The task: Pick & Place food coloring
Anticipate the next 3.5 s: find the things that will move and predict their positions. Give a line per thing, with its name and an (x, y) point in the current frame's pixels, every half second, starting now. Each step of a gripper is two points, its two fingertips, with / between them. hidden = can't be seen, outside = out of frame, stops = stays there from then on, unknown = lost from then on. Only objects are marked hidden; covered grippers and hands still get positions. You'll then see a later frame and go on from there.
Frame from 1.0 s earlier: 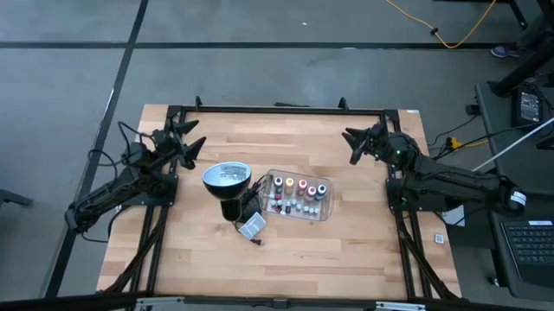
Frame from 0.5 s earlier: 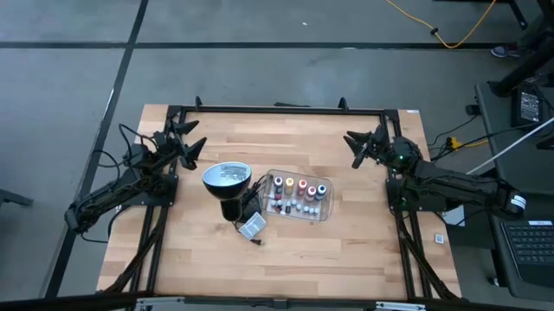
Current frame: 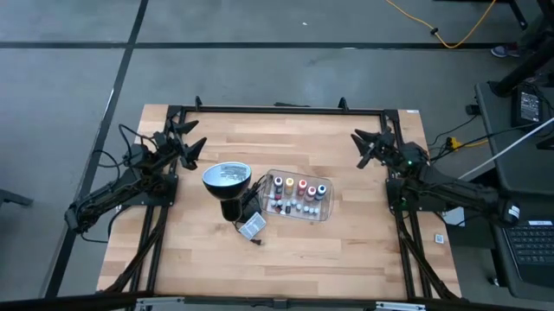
robot's left gripper: (199, 121)/(207, 137) (199, 121)/(207, 137) (204, 125)/(212, 140) (209, 132)/(216, 145) stops
robot's right gripper: (351, 134)/(355, 130) (358, 136)/(361, 133) (362, 140)/(366, 137) stops

